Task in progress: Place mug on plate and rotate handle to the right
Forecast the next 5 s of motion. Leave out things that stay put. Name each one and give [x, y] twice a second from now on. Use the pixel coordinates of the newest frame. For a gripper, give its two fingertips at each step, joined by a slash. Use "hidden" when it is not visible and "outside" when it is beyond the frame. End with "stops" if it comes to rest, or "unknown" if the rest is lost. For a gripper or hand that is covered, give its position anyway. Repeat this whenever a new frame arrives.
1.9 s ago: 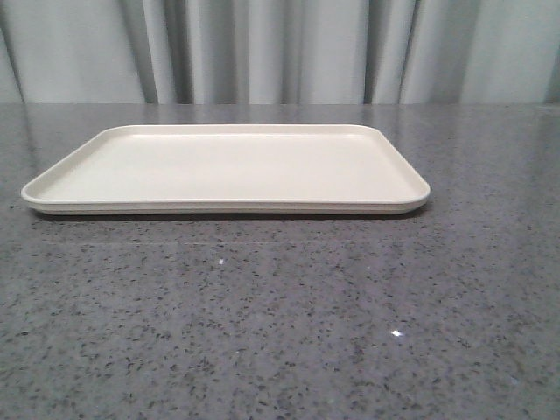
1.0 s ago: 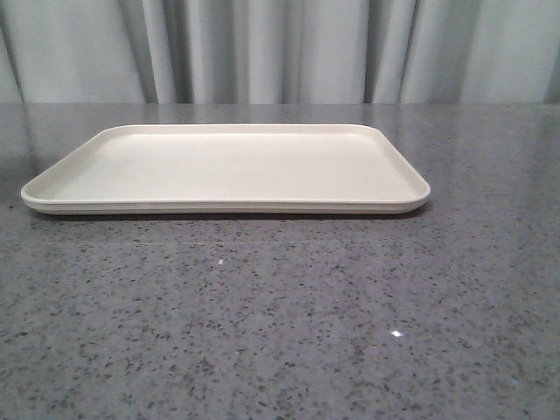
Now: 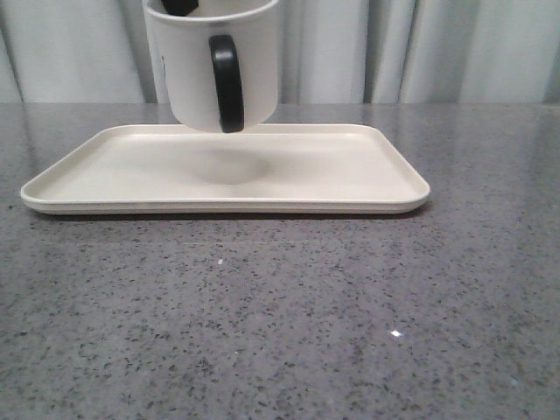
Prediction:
white smiley mug with black handle: [219, 63] [224, 104] [226, 120] [227, 124] stops
left gripper: [186, 15]/[175, 18] [196, 62]/[183, 65] [199, 83]/[186, 86] outside outside outside outside outside outside outside outside

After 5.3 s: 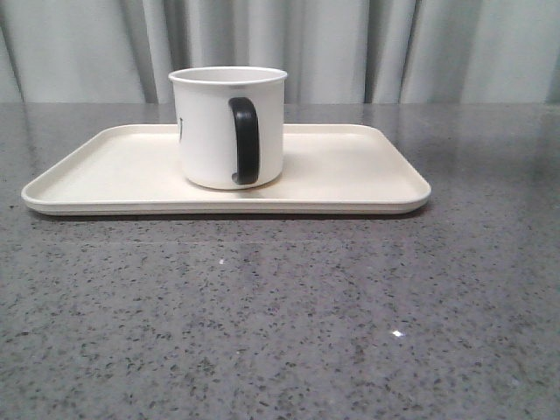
white smiley mug with black handle: [228, 128] [228, 128] [228, 128] [228, 128] [228, 128] [229, 127] [233, 124] [229, 55] [242, 21] [263, 15] [261, 25]
right gripper: outside outside [265, 11]/[320, 20] [252, 28]/[308, 38] [241, 61]/[297, 71] [243, 94]/[293, 105] [258, 102]/[286, 110] [257, 33]/[268, 37] outside outside outside

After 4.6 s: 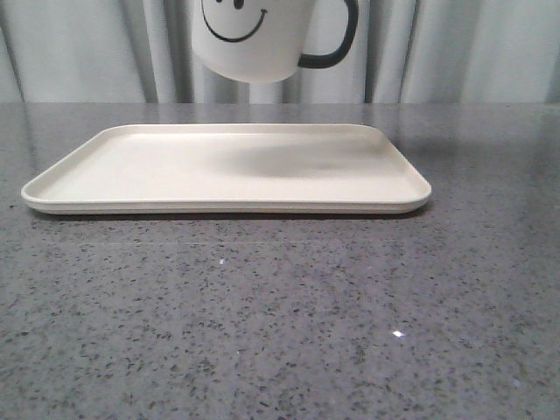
white smiley mug with black handle: [265, 14] [261, 26] [254, 67] [260, 98] [258, 104] [254, 114] [250, 122] stops
right gripper: outside outside [235, 39]/[245, 41] [242, 73]/[251, 75] [239, 80]/[249, 82] [234, 89]/[244, 91] [230, 96]/[240, 98] [230, 96]/[240, 98] [230, 96]/[240, 98] [230, 95]/[245, 96] [228, 92]/[247, 91]

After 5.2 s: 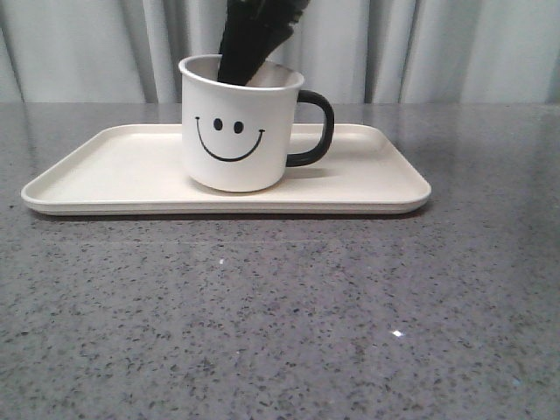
white smiley mug with black handle: [248, 123] [235, 129] stops
right gripper: [227, 90]/[248, 89] [230, 39]/[244, 37] [242, 7]/[248, 7] outside outside outside outside outside outside outside outside

